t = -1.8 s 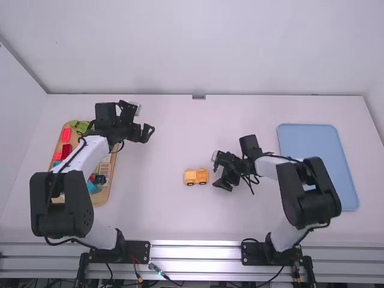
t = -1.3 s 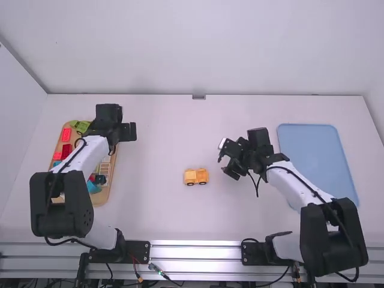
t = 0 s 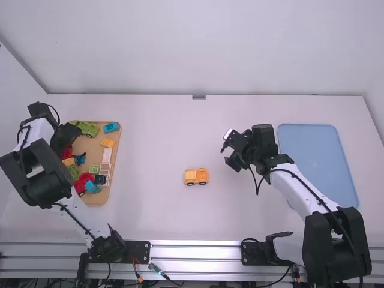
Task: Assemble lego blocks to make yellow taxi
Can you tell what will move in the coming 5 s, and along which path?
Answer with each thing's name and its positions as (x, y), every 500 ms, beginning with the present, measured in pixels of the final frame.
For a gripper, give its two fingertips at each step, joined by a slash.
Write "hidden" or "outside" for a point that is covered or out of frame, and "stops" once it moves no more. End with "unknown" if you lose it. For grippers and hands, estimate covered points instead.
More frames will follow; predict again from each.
robot's left gripper: (64, 156)/(77, 137) (71, 168)/(73, 146) (70, 170)/(70, 149) (74, 167)/(73, 153) (75, 165)/(74, 157) (77, 172)/(72, 152) (76, 173)/(77, 152) (64, 167)/(69, 145) (67, 174)/(73, 154) (69, 171)/(73, 157) (70, 169)/(73, 159)

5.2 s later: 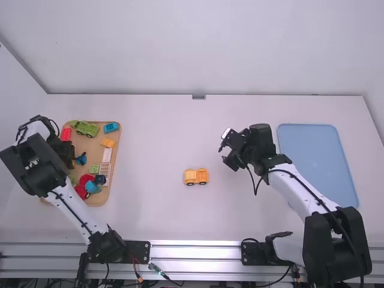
yellow lego block: (69, 163) (65, 156) (62, 150) (86, 146) (129, 144) (172, 143) (191, 143) (192, 145) stops
robot's left gripper: (71, 168)/(73, 161) (72, 168)/(73, 162) (68, 160)/(69, 154) (68, 139)/(70, 134) (137, 121)/(142, 121) (182, 143)/(183, 147) (191, 145)/(193, 150) (193, 147)/(194, 152) stops
robot's right gripper: (223, 156)/(237, 135) (223, 156)/(237, 135) (219, 156)/(232, 134) (218, 142)/(236, 125) (212, 132)/(232, 120) (209, 138)/(215, 122) (197, 149)/(196, 135) (195, 151)/(194, 139) (193, 151)/(191, 142) (192, 151)/(191, 142) (191, 147)/(191, 145)

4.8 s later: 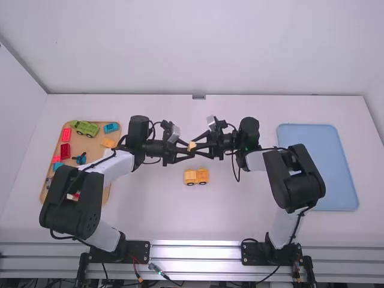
yellow lego block: (192, 146) (191, 146) (195, 142) (214, 148) hidden hidden hidden hidden hidden (227, 174) (227, 174)
robot's left gripper: (193, 148)/(194, 153) (193, 145)/(194, 155) (186, 138)/(195, 153) (170, 134)/(186, 145) (158, 124)/(177, 135) (156, 125)/(176, 136) (156, 126)/(176, 137) (156, 126)/(175, 137) (157, 127)/(175, 139) (179, 138)/(184, 160) (187, 152)/(189, 176)
robot's right gripper: (191, 150)/(190, 144) (191, 147)/(191, 144) (195, 140)/(196, 136) (210, 146)/(213, 144) (225, 165)/(226, 160) (227, 175)/(228, 170) (225, 175)/(226, 170) (223, 176)/(224, 168) (220, 178)/(224, 157) (221, 168)/(228, 144) (224, 179)/(230, 159)

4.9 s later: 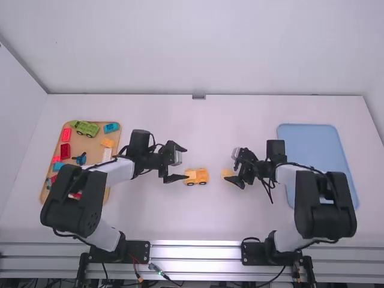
yellow lego block: (227, 174) (227, 174) (227, 174) (226, 174) (226, 173) (222, 171) (216, 169) (209, 171) (205, 172) (203, 172) (202, 173)
robot's left gripper: (187, 151)/(188, 176) (188, 155)/(190, 177) (188, 155)/(191, 177) (189, 155)/(191, 178) (189, 158)/(192, 180) (191, 163)/(194, 184) (194, 164)/(197, 184) (194, 167)/(196, 180) stops
robot's right gripper: (225, 177)/(232, 156) (224, 182)/(227, 166) (224, 181)/(227, 168) (225, 177)/(226, 171) (225, 175)/(226, 171) (221, 172)/(222, 167) (216, 172)/(217, 167) (207, 174)/(207, 169) (205, 175)/(205, 170) stops

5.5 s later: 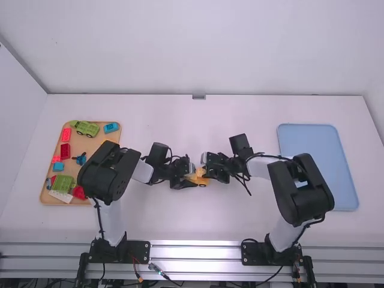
robot's right gripper: (203, 174)/(203, 169) (203, 174)/(203, 169) (203, 174)/(203, 169) (203, 177)/(203, 168) (199, 176)/(201, 156) (200, 178)/(201, 160) (201, 176)/(202, 167) (201, 175)/(202, 168) (202, 174)/(203, 167) (200, 177)/(200, 170) (199, 176)/(200, 169)

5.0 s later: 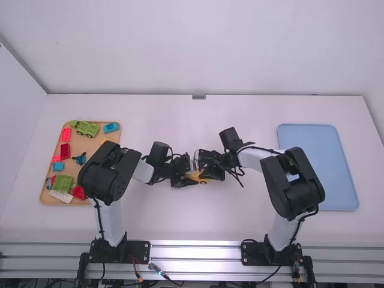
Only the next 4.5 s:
robot's right gripper: (199, 176)/(200, 169) (199, 181)/(199, 163) (202, 167)/(202, 167) (201, 169)/(201, 169) (200, 168)/(200, 168) (204, 170)/(204, 170) (201, 171)/(201, 171) (199, 169)/(199, 169) (205, 168)/(206, 166) (224, 165)/(236, 147)

